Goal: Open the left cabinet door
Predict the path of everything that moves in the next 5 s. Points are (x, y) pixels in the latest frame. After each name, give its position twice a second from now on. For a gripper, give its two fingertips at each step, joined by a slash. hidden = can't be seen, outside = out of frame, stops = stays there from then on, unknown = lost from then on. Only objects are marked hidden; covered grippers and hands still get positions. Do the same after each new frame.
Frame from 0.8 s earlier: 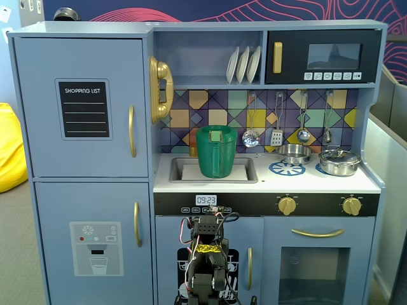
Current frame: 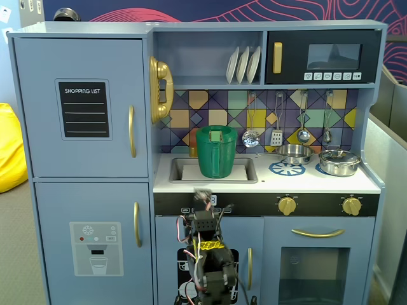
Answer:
blue door with shopping list: (84, 109) (84, 109) (84, 109) (83, 110) (80, 113) (74, 116) (63, 120) (52, 124) (47, 125) stops
gripper: (204, 249)/(200, 249) (164, 174)/(154, 176) (151, 144)/(140, 146) (135, 137)/(123, 141) (103, 141)/(95, 148) (150, 136)/(141, 140) (144, 139)/(138, 143) (126, 145)/(121, 149) (207, 223)/(201, 224) (212, 277)/(208, 277) (213, 275)/(213, 275)

